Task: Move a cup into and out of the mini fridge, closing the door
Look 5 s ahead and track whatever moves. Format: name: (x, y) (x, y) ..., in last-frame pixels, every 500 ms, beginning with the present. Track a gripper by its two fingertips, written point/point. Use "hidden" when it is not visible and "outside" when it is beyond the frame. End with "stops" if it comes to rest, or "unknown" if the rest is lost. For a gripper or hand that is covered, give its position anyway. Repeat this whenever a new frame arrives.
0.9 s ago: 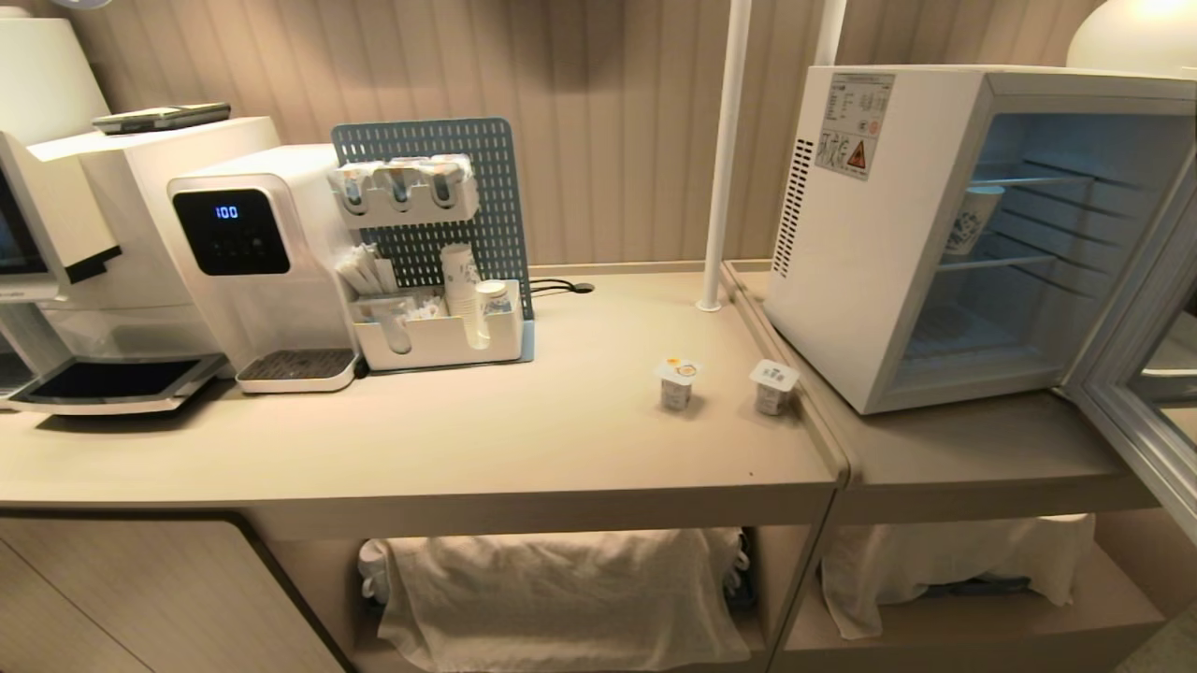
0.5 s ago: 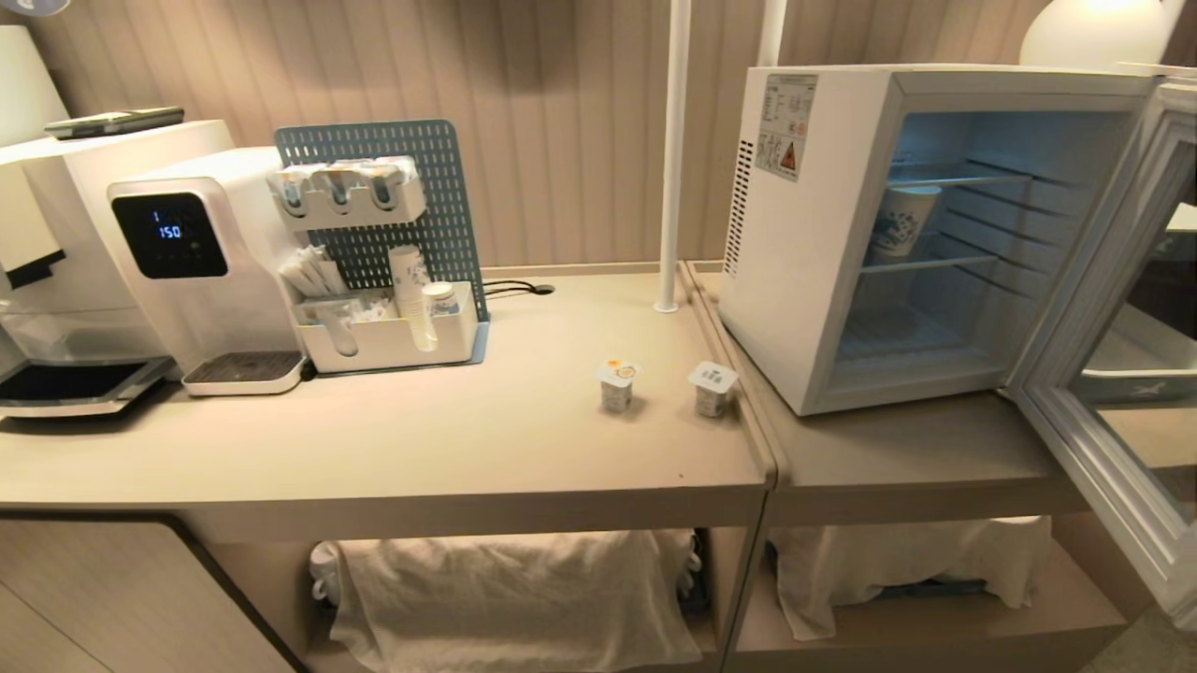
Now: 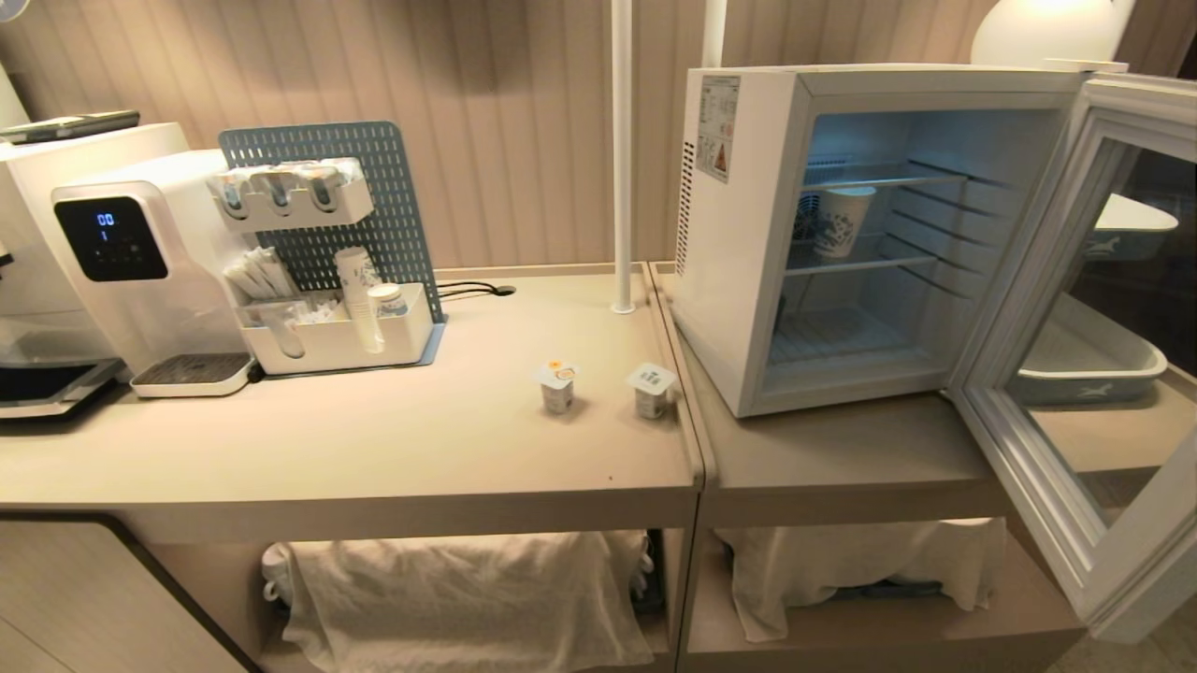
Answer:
mini fridge glass door: (1117, 320) (1055, 321) (1006, 320) (959, 319) (911, 318) (914, 318) (880, 315) (767, 302) (740, 286) (714, 271) (704, 261)
robot's right gripper: outside outside outside outside outside (1015, 395)/(1017, 396) (900, 367)/(900, 368) (752, 343)/(753, 343) (715, 273)/(717, 273) (704, 262)/(706, 262) (727, 279)/(728, 279)

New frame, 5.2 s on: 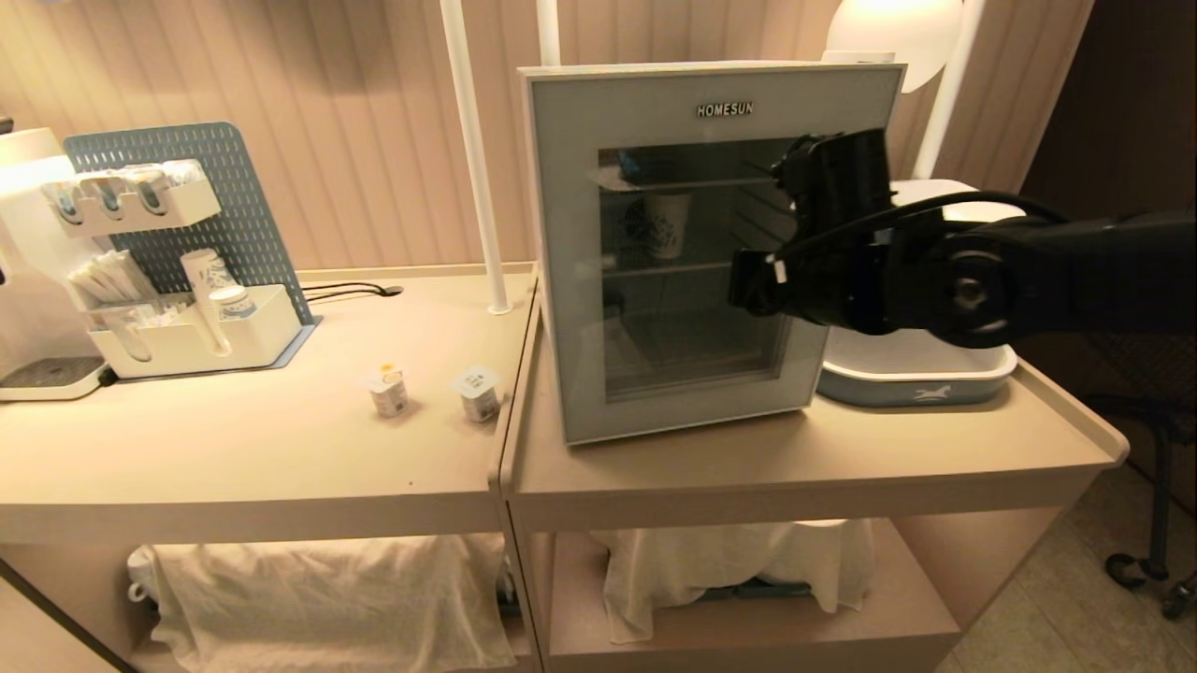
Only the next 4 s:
mini fridge glass door: (705, 260) (703, 262) (703, 264) (703, 264) (736, 262) (772, 261) (812, 260) (888, 260) (923, 260)
robot's right gripper: (764, 284)/(766, 284) outside outside outside outside stops

